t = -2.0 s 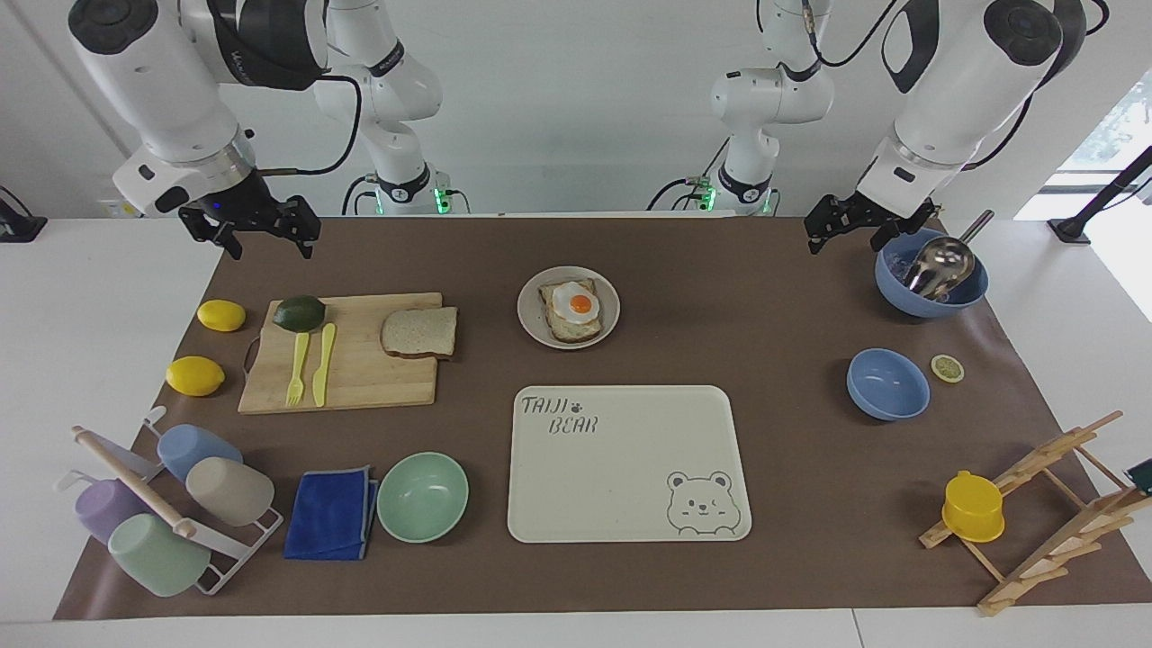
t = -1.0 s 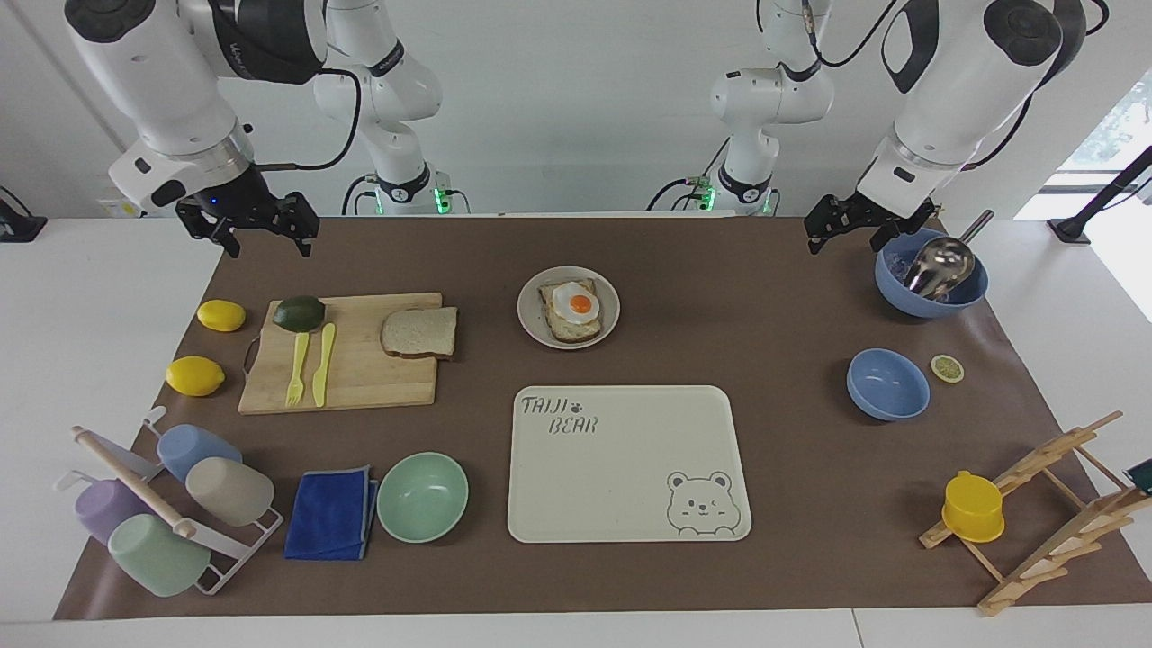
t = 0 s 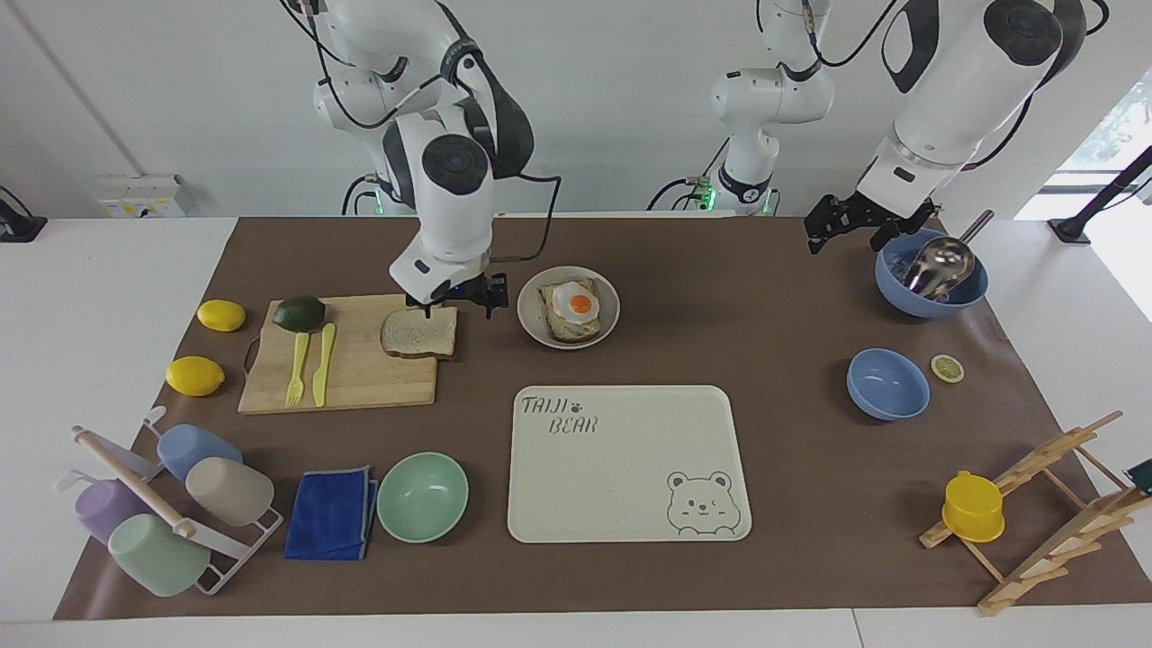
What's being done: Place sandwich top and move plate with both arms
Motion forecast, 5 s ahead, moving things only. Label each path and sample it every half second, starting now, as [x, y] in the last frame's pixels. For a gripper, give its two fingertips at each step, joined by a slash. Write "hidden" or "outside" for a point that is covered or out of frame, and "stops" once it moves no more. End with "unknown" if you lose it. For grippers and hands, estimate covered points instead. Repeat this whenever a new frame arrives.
plain bread slice: [419, 331] [419, 331] [419, 331] [419, 331] [416, 333] [436, 328] [511, 313] [542, 302] [560, 300] stops
robot's right gripper: [428, 323]/[481, 324] [425, 333]/[473, 334] [430, 330]/[475, 330] [423, 329]/[462, 329] [429, 328]/[448, 328] [451, 320]/[457, 320] [524, 297]/[528, 297] [564, 283]/[569, 283] [579, 282]/[584, 282] [574, 282]/[598, 282] [536, 280]/[584, 282]

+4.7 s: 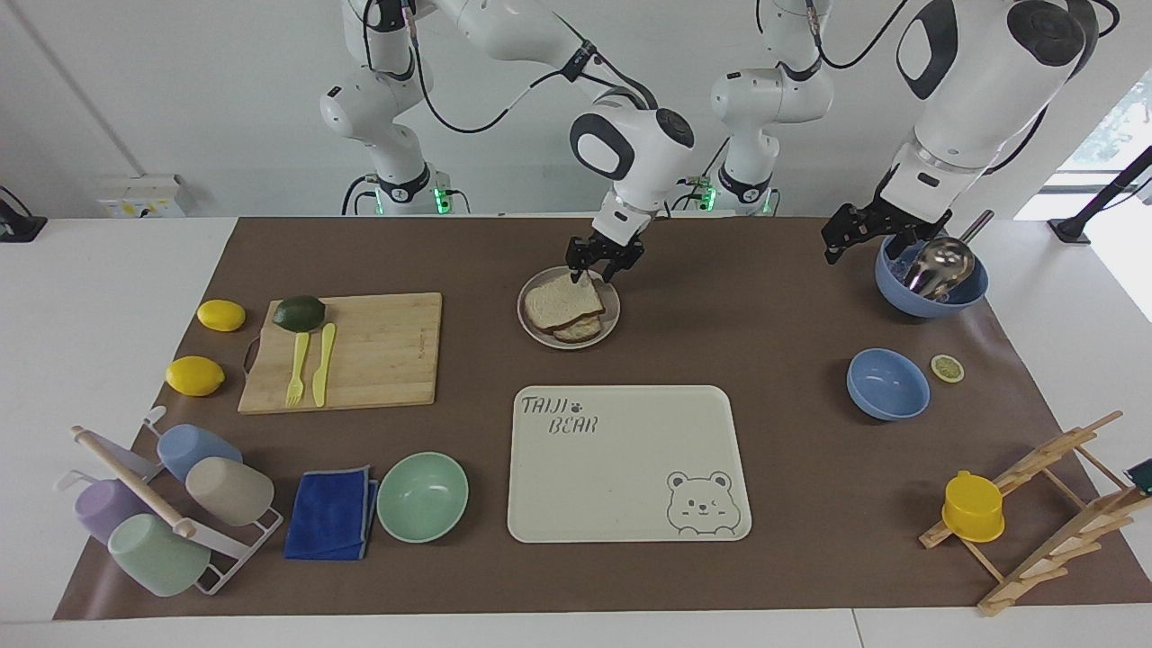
plain bread slice: [563, 299] [563, 299] [563, 299] [563, 299] [563, 299] [563, 299] [563, 299] [563, 299] [560, 296] [557, 298] [585, 347]
round beige plate: [569, 308] [569, 308] [569, 308] [569, 308] [569, 308] [569, 308] [569, 308] [569, 308] [566, 305] [565, 306] [596, 352]
bread slice with fried egg: [572, 310] [572, 310] [572, 310] [572, 310] [572, 310] [572, 310] [572, 310] [572, 310] [569, 308] [567, 309] [599, 357]
robot's left gripper: [833, 261]/[888, 256] [804, 267]/[858, 262] [701, 273]/[751, 274] [638, 289]/[682, 286] [622, 295]/[664, 293] [601, 296]/[636, 296] [601, 298]/[627, 298] [603, 297]/[618, 297] [608, 299]/[610, 299] [611, 300]/[612, 300] [650, 333]/[652, 333]
robot's right gripper: [575, 279]/[611, 278] [468, 279]/[522, 283] [330, 253]/[390, 260] [252, 251]/[315, 255] [245, 250]/[308, 254] [242, 252]/[307, 254] [227, 252]/[291, 254] stops

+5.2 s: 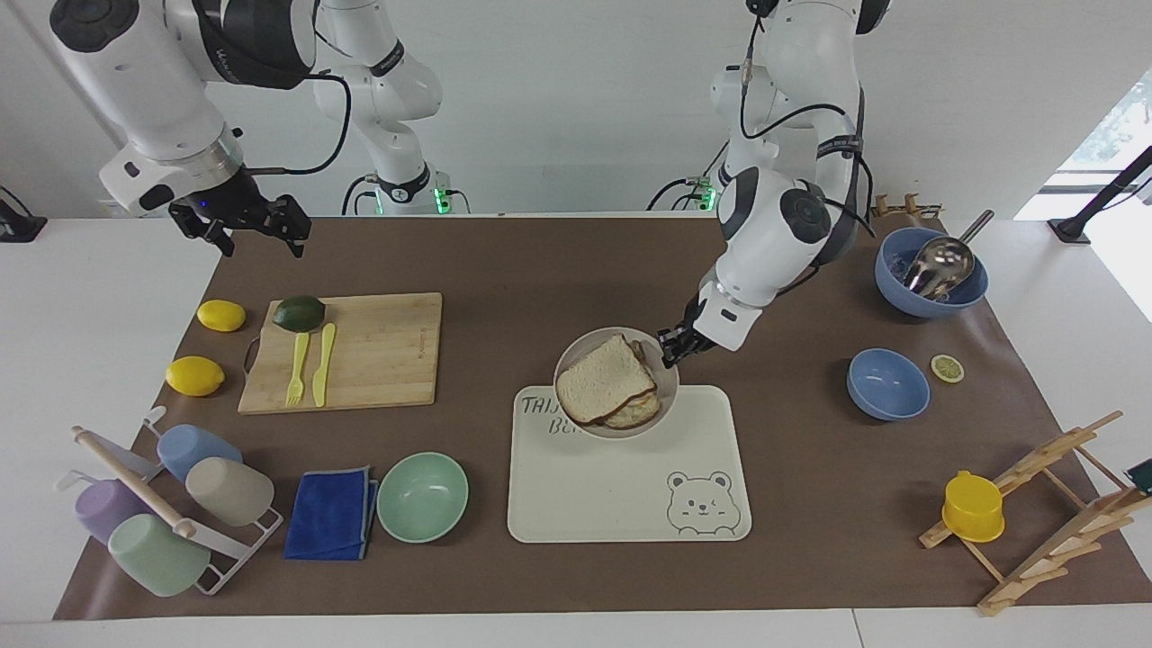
plain bread slice: [603, 378] [621, 441] [628, 450] stops
round beige plate: [616, 382] [632, 443] [639, 453] stops
bread slice with fried egg: [619, 387] [637, 447] [642, 457] stops
robot's left gripper: [668, 363]/[670, 363] [687, 422]/[689, 422] [691, 431]/[693, 431] [690, 434]/[696, 432] [694, 433]/[735, 426] [776, 377]/[824, 368] [805, 285]/[857, 276] [791, 251]/[843, 246] [815, 256]/[869, 250] stops

